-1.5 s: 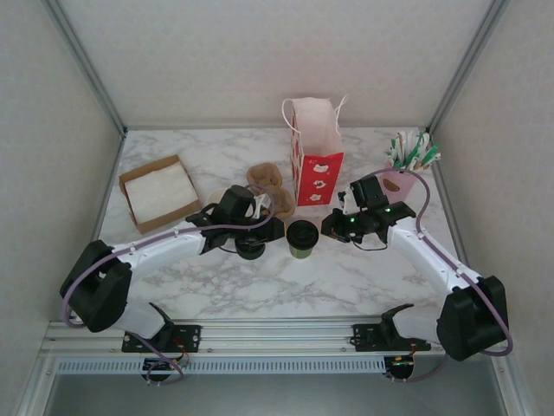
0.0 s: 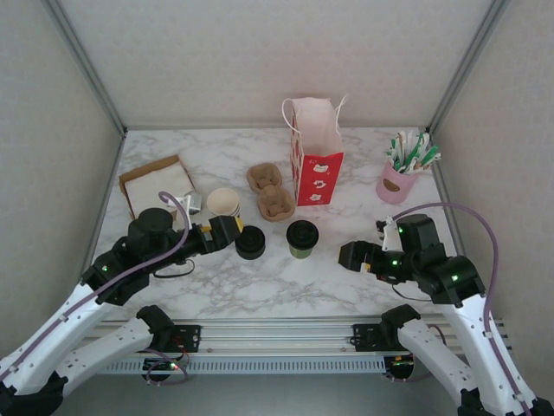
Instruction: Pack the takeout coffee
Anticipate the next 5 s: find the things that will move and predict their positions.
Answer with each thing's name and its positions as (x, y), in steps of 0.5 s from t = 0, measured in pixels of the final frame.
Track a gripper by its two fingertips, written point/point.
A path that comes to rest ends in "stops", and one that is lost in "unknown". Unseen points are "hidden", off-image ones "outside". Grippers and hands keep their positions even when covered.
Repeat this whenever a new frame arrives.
red patterned paper bag: (316, 153) (316, 153) (316, 153) (318, 155) (322, 158) (326, 161) (340, 180) (359, 195) (364, 201) stops
robot's left gripper: (221, 229)/(241, 222) (233, 204)/(258, 195) (244, 169)/(268, 159) (240, 165)/(262, 155) (240, 166)/(262, 157) (240, 167)/(263, 157) (250, 175)/(273, 167) (267, 183)/(290, 177) (270, 185)/(294, 180) (269, 184)/(293, 178) (246, 176)/(269, 170)
robot's right gripper: (340, 256)/(365, 266) (335, 221)/(360, 226) (311, 155)/(322, 154) (302, 143)/(311, 141) (302, 147)/(305, 146) (317, 146)/(317, 146) (345, 172)/(345, 172) (366, 192)/(366, 192) (361, 201)/(365, 200) (357, 205)/(378, 198) (356, 207)/(395, 203)

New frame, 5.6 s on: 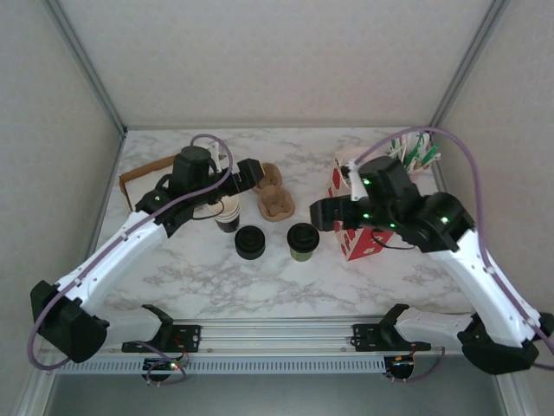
robot's left gripper: (235, 178)/(260, 168) (212, 161)/(233, 145) (229, 151)/(248, 136) (248, 153)/(264, 138) (261, 167)/(276, 154) (259, 174)/(275, 160) (251, 168)/(266, 154) (237, 173)/(244, 166) (236, 184)/(240, 180) (233, 184)/(237, 180) (232, 183)/(240, 174)
robot's right gripper: (315, 211)/(349, 206) (270, 202)/(304, 191) (250, 197)/(279, 184) (262, 187)/(279, 182) (269, 189)/(283, 185) (272, 194)/(285, 191) (273, 195)/(285, 192) (271, 195)/(283, 191) stops

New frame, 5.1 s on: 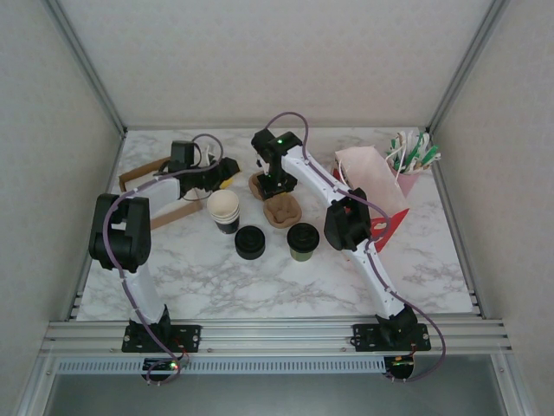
brown pulp cup carrier: (275, 198) (275, 198) (275, 198) (275, 198) (277, 198) (278, 197) (279, 192) (279, 180) (282, 171) (287, 163) (335, 167)
robot's left gripper: (232, 180)/(241, 170) (228, 169)/(234, 163) (231, 185)/(236, 180) (238, 186)/(243, 181) (243, 186)/(248, 180) (250, 187)/(254, 183) (249, 184)/(253, 179) (239, 162)/(248, 154) (219, 142)/(234, 129) (213, 149)/(230, 136) (266, 156)/(284, 149)
robot's right gripper: (269, 197)/(281, 194) (269, 198)/(281, 194) (270, 197)/(279, 194) (272, 197)/(278, 194) (275, 196)/(281, 194) (276, 195)/(282, 194) (277, 192)/(282, 191) (278, 180)/(283, 179) (274, 162)/(280, 161) (287, 163)/(293, 162) (335, 169)/(342, 167)

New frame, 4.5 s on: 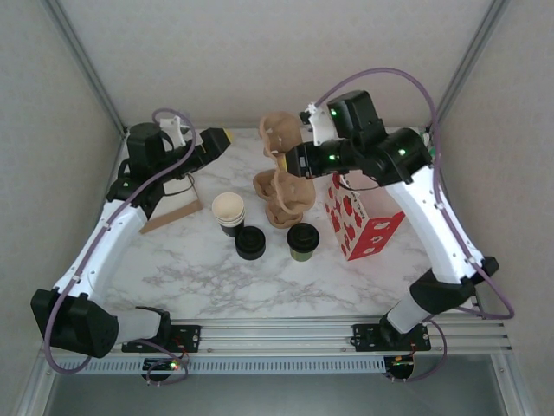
brown pulp cup carrier: (287, 163) (335, 167) (371, 166) (382, 164) (376, 164) (372, 165) (373, 166) (373, 172) (370, 176) stops
robot's left gripper: (214, 149)/(230, 137) (267, 156)/(285, 149) (307, 161)/(323, 158) (337, 170)/(347, 168) (340, 176)/(341, 176) (336, 177)/(336, 177) (334, 177)/(334, 177) stops
robot's right gripper: (287, 163)/(294, 162) (336, 169)/(343, 168) (374, 167)/(383, 167) (383, 163)/(392, 163) (373, 163)/(380, 164) (369, 163)/(375, 164) (370, 164)/(376, 165) (372, 170)/(378, 170) (366, 175)/(373, 174) (368, 177)/(374, 177) (364, 179)/(371, 178)

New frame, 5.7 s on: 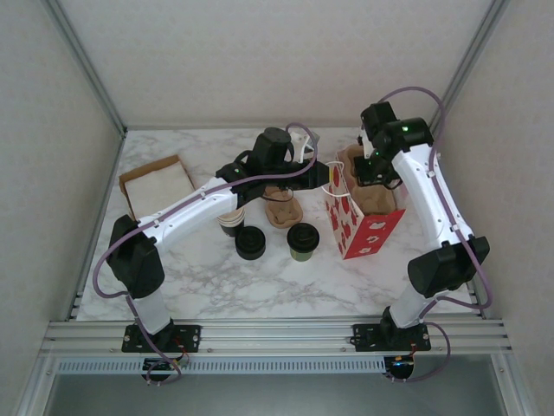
brown pulp cup carrier: (370, 183) (359, 190) (356, 194) stops
robot's left gripper: (332, 176)/(332, 176) (331, 175)/(332, 175) (331, 175)/(331, 175) (329, 175)/(329, 175) (328, 174)/(328, 174) (326, 175)/(326, 174) (319, 171)/(319, 171) stops
robot's right gripper: (366, 182)/(372, 181) (364, 186)/(369, 185) (359, 190)/(364, 189) (355, 194)/(363, 194) (351, 199)/(359, 198) (350, 196)/(361, 196) (352, 195)/(364, 194) (350, 180)/(364, 181) (348, 159)/(364, 162) (343, 156)/(359, 159) (341, 162)/(358, 166)

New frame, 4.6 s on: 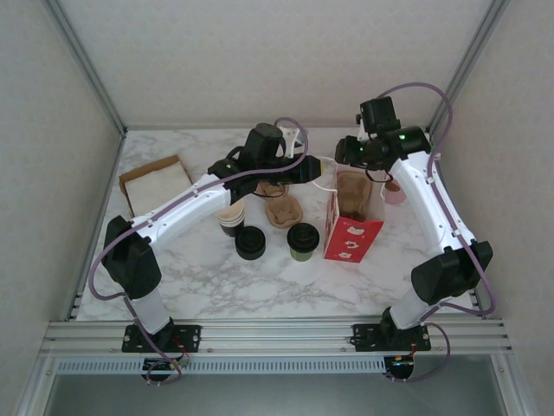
red patterned paper bag: (355, 207) (355, 208) (355, 208) (355, 206) (353, 196) (351, 186) (353, 192) (355, 198) (351, 211) (336, 234) (326, 246)
brown pulp cup carrier: (353, 196) (352, 197) (351, 198) (352, 197) (354, 196) (357, 195) (358, 201) (359, 206) (351, 215) (332, 236) (324, 253)
green coffee cup with black lid: (302, 242) (302, 242) (302, 242) (302, 242) (302, 242) (301, 242) (301, 242) (301, 242) (299, 242) (293, 243) (289, 244)
robot's left gripper: (317, 169)/(322, 168) (318, 170)/(320, 170) (318, 176)/(320, 176) (315, 177)/(318, 177) (311, 177)/(324, 174) (301, 168)/(319, 165) (291, 167)/(309, 162) (290, 168)/(308, 163) (293, 171)/(311, 166) (297, 166)/(314, 160) (304, 167)/(315, 163)
robot's right gripper: (342, 156)/(358, 159) (341, 162)/(359, 166) (329, 171)/(346, 174) (326, 183)/(336, 183) (332, 176)/(332, 176) (338, 162)/(338, 162) (334, 161)/(334, 161) (337, 167)/(337, 167) (336, 183)/(341, 181) (330, 180)/(348, 174) (333, 188)/(351, 182)

